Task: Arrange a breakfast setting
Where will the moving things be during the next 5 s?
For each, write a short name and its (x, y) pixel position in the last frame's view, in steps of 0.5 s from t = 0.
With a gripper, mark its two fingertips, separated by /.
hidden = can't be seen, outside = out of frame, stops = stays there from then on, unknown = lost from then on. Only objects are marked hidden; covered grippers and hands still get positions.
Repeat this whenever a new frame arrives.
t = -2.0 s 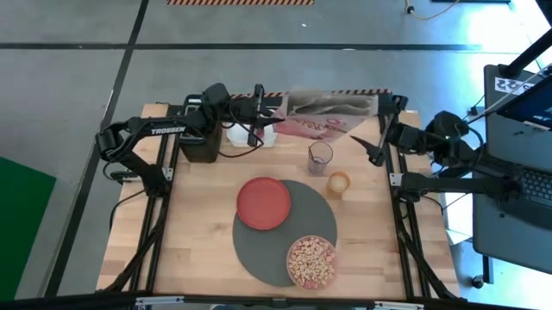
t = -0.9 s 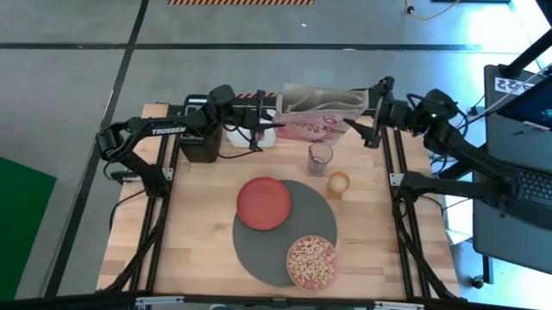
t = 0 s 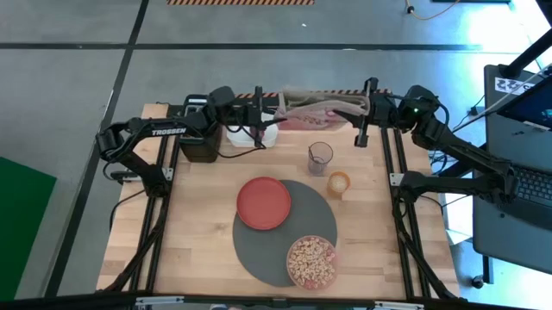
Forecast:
pink cereal bag: (321, 109) (315, 108) (317, 108) (318, 110) (316, 114) (314, 115) (313, 116) (316, 120) (321, 124) stops
robot's left gripper: (287, 117)/(287, 120) (285, 96)/(288, 114) (286, 97)/(288, 115) (287, 99)/(289, 116) (287, 101)/(289, 118) (286, 98)/(290, 115) (270, 101)/(276, 115) (271, 111)/(275, 119) (280, 114)/(281, 117) (280, 128)/(281, 131) (286, 132)/(287, 133)
robot's right gripper: (333, 110)/(334, 104) (327, 104)/(328, 100) (333, 97)/(334, 95) (328, 110)/(328, 108) (325, 116)/(326, 110) (328, 117)/(330, 104) (340, 118)/(342, 102) (348, 126)/(351, 112) (353, 117)/(357, 108) (363, 117)/(367, 109) (359, 119)/(364, 112)

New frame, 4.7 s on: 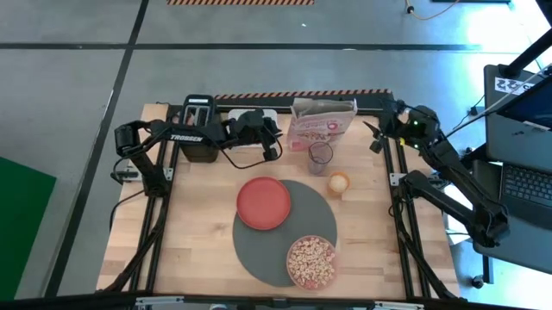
robot's left gripper: (282, 131)/(282, 134) (291, 127)/(291, 128) (292, 124)/(292, 124) (292, 119)/(292, 119) (281, 119)/(281, 119) (285, 125)/(285, 125) (282, 122)/(282, 122) (290, 122)/(290, 122) (295, 128)/(295, 128) (282, 123)/(282, 123) (287, 116)/(287, 116)
robot's right gripper: (363, 122)/(367, 114) (357, 119)/(360, 114) (346, 120)/(346, 119) (341, 120)/(342, 119) (342, 120)/(342, 119) (342, 121)/(343, 121) (342, 121)/(343, 121) (341, 120)/(342, 119) (340, 121)/(341, 121) (343, 123)/(343, 122) (342, 129)/(343, 129)

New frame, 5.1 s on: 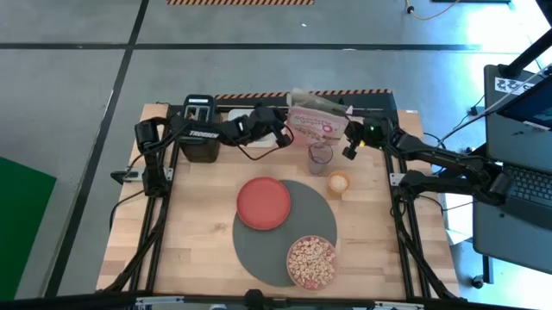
robot's left gripper: (288, 118)/(288, 118) (292, 122)/(292, 122) (297, 123)/(297, 123) (298, 125)/(298, 125) (299, 122)/(299, 122) (297, 122)/(298, 123) (292, 118)/(296, 123) (282, 108)/(286, 114) (256, 118)/(260, 123) (227, 141)/(230, 143) (199, 125)/(202, 126)
robot's right gripper: (340, 130)/(340, 129) (340, 126)/(341, 125) (338, 127)/(338, 127) (338, 127)/(338, 126) (341, 122)/(341, 122) (344, 121)/(345, 121) (349, 120)/(349, 119) (365, 116)/(365, 116) (369, 121)/(369, 120) (362, 145)/(362, 144) (355, 138)/(356, 137)

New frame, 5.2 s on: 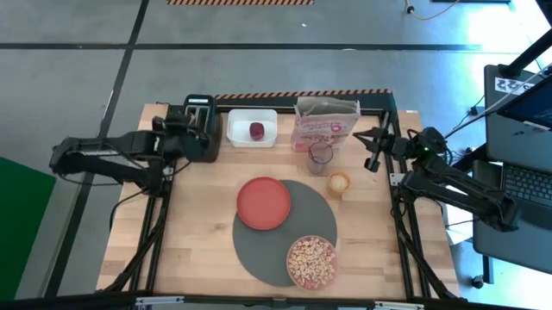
bagel half: (191, 121) hidden hidden hidden hidden (236, 139) (269, 194) (271, 201) (273, 207) (275, 213) (274, 214)
robot's left gripper: (193, 117)/(197, 119) (189, 111)/(199, 115) (189, 121)/(198, 124) (193, 121)/(195, 122) (192, 107)/(193, 107) (231, 133)/(232, 134) (267, 187)/(267, 188) (271, 196)/(272, 196) (272, 201)/(273, 201) (273, 201)/(275, 204) (270, 198)/(273, 204)
robot's right gripper: (353, 134)/(353, 133) (345, 135)/(345, 134) (345, 133)/(346, 132) (344, 134)/(344, 133) stops

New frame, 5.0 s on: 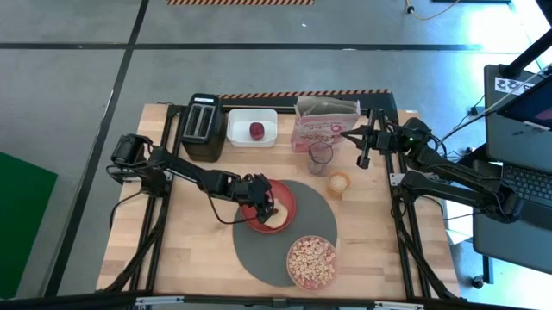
robot's left gripper: (270, 198)/(273, 204) (271, 178)/(276, 187) (278, 140)/(284, 150) (269, 120)/(276, 129) (248, 98)/(261, 109) (253, 110)/(265, 121) (254, 111)/(262, 125) (254, 117)/(260, 131) (254, 120)/(260, 135) stops

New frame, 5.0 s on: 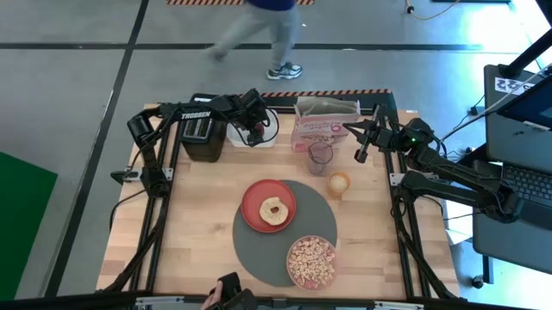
dark red fruit: (257, 131) (257, 130) (256, 126) (255, 132) (257, 153) (260, 177) (261, 189) (260, 191) stops
robot's left gripper: (256, 123)/(261, 135) (255, 123)/(259, 133) (255, 120)/(259, 130) (252, 119)/(256, 131) (263, 174)/(264, 188) (261, 182)/(262, 195) (261, 183)/(261, 195) (260, 185)/(260, 197) (259, 185)/(260, 198) (259, 182)/(261, 198) (260, 186)/(262, 204)

